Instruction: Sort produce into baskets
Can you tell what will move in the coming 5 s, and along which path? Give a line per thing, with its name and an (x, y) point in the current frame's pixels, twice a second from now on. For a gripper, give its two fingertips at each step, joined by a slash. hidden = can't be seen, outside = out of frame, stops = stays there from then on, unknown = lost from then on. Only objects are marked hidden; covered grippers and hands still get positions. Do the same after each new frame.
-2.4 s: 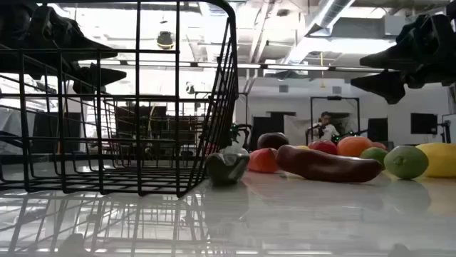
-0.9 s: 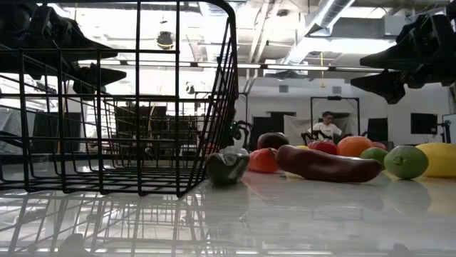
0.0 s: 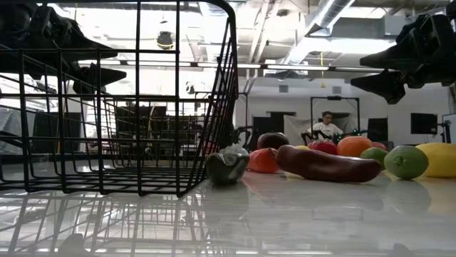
robot's left gripper: (125, 74)/(117, 56) (125, 74)/(117, 56) (125, 72)/(119, 49) (125, 79)/(124, 57) (117, 19)/outside (147, 38)/(143, 16) (214, 61)/(217, 49) (254, 80)/(260, 72) (268, 109)/(276, 107) (275, 123)/(285, 123) (274, 134)/(286, 137)
robot's right gripper: (359, 65)/(351, 84) (359, 65)/(351, 84) (359, 65)/(351, 84) (355, 72)/(349, 82) (351, 53)/(348, 80) (347, 57)/(349, 82) (342, 64)/(341, 89) (345, 12)/(342, 37) outside/(339, 20) stops

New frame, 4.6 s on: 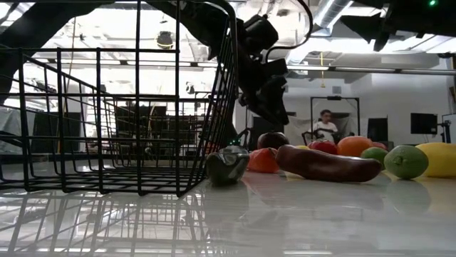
dark brown round fruit: (273, 146) (272, 146) (269, 146) (239, 107) (209, 69) (177, 138) (157, 148) stops
robot's left gripper: (275, 121)/(286, 122) (274, 135)/(286, 139) (268, 143)/(277, 149) (267, 96)/(274, 99) (210, 69)/(217, 68) (189, 81)/(198, 80) (204, 69)/(211, 62) (204, 68)/(207, 61) stops
robot's right gripper: outside/(340, 18) outside/(339, 17) outside/(339, 17) outside/(339, 17) outside/(339, 19) outside/(339, 18) (316, 32)/(315, 53) (281, 107)/(290, 118) (254, 142)/(268, 144) (261, 156)/(275, 157) (259, 166)/(270, 165)

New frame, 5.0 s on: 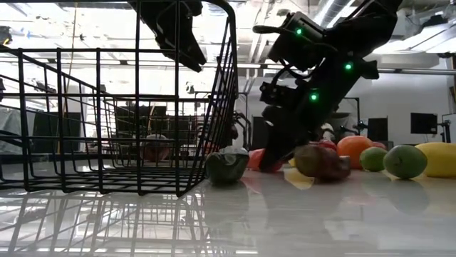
orange carrot: (264, 160) (269, 109) (268, 79) (261, 79) (253, 79) (243, 79) (215, 69) (189, 38) (161, 81) (131, 144) (127, 157)
robot's left gripper: (201, 70)/(205, 64) (209, 64)/(210, 56) (227, 60)/(228, 60) (234, 82)/(227, 91) (237, 82)/(234, 90) (233, 85)/(232, 89) (199, 80)/(198, 81) (172, 60)/(171, 59) (162, 61)/(153, 54) (170, 72)/(154, 65) (190, 67)/(176, 61)
robot's right gripper: (259, 166)/(270, 165) (280, 137)/(287, 136) (273, 79)/(277, 82) (266, 85)/(267, 88) (267, 84)/(268, 87) (262, 77)/(265, 82) (280, 40)/(281, 50) (285, 37)/(287, 45) (285, 39)/(288, 47) (289, 44)/(289, 57) (249, 119)/(253, 125)

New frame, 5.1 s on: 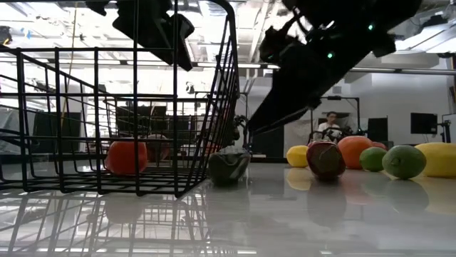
orange carrot: (127, 157) (127, 157) (127, 157) (127, 157) (127, 157) (127, 157) (124, 157) (116, 157) (108, 157) stops
gray-green elongated vegetable: (229, 166) (229, 166) (237, 139) (252, 136) (274, 115) (258, 53) (222, 33) (203, 95) (184, 156) stops
robot's left gripper: (191, 69)/(177, 64) (205, 35)/(197, 27) (188, 1)/outside outside (181, 5)/outside (184, 15)/(180, 7) (185, 5)/(184, 1) outside outside outside outside
robot's right gripper: (246, 128)/(250, 132) (231, 134)/(238, 136) (226, 157)/(231, 158) (233, 162)/(233, 162) (253, 123)/(253, 123) (261, 55)/(261, 55) (206, 37)/(207, 38) (193, 26)/(203, 38) (249, 25)/(261, 37) (307, 103)/(317, 108) (430, 138)/(410, 132)

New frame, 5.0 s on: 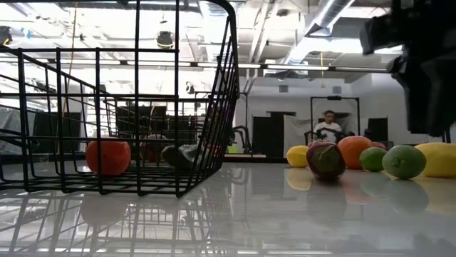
green lime: (404, 162) (404, 162) (404, 162) (398, 154) (389, 141) (288, 84) (221, 43) hidden hidden hidden hidden
red apple: (323, 153) (323, 153) (323, 153) (323, 153) (323, 153) (323, 153) (323, 153) (323, 153) (323, 153) (323, 153) (332, 152)
robot's left gripper: outside outside (162, 1)/outside (157, 5)/outside outside outside outside outside outside outside outside
robot's right gripper: (430, 138)/(410, 132) (430, 144)/(391, 136) (422, 161)/(383, 150) (420, 168)/(384, 159) (425, 177)/(400, 170) (284, 98)/(280, 94) (185, 40)/(191, 48) (180, 75)/(189, 82) (262, 109)/(271, 110) (289, 145)/(297, 142) (295, 157)/(303, 155)

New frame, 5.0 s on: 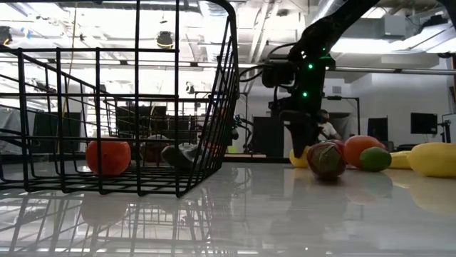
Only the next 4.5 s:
small yellow lemon: (302, 156) (276, 127) (193, 75) (185, 107) (177, 139) (174, 152) (174, 152) (174, 152) (174, 152) (159, 152)
red apple: (332, 152) (329, 152) (329, 152) (329, 152) (329, 152) (329, 152) (321, 152) (278, 144) (216, 133) (187, 140)
robot's right gripper: (295, 157)/(303, 155) (268, 123)/(275, 123) (188, 69)/(198, 74) (212, 66)/(222, 73) (300, 126)/(307, 122) (319, 138)/(328, 133) (326, 157)/(334, 151) (252, 102)/(263, 103) (186, 71)/(198, 81) (233, 99)/(246, 101)

